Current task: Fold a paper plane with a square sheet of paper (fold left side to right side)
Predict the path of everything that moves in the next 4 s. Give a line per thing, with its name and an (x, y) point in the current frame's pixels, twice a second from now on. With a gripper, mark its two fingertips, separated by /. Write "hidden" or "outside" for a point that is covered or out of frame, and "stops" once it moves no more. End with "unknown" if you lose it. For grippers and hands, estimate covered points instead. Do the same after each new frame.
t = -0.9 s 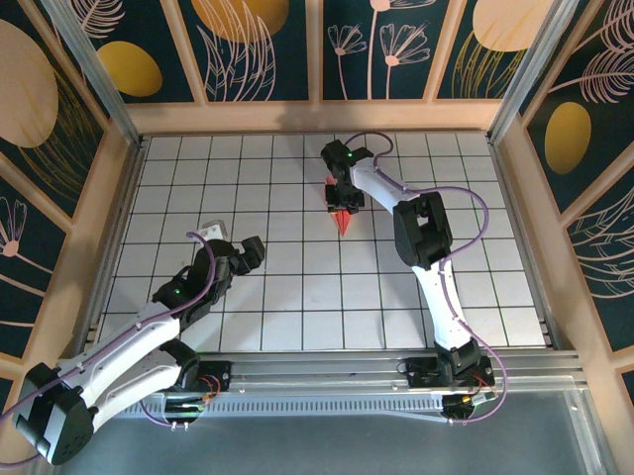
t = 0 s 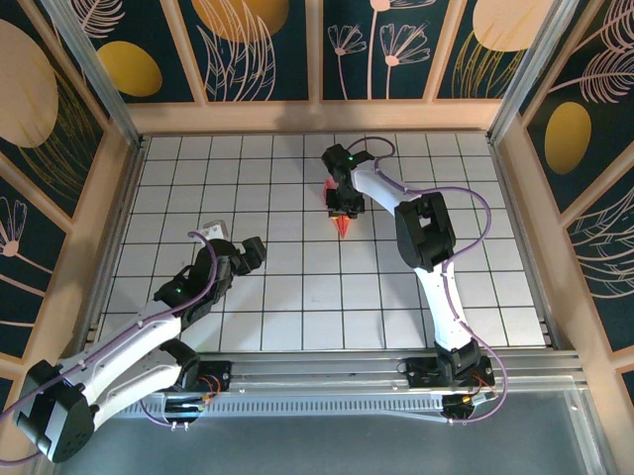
robot's left gripper: (223, 251)/(255, 241) (224, 251)/(255, 241) (223, 241)/(256, 230) (187, 223)/(221, 207) (153, 221)/(189, 204) (148, 229)/(184, 214) (157, 227)/(193, 216) (168, 226)/(205, 220) (170, 234)/(207, 229)
robot's right gripper: (336, 217)/(345, 218) (336, 216)/(342, 216) (331, 208)/(344, 208) (371, 201)/(400, 203) (418, 219)/(454, 228) (435, 220)/(469, 229) (436, 211)/(469, 218) stops

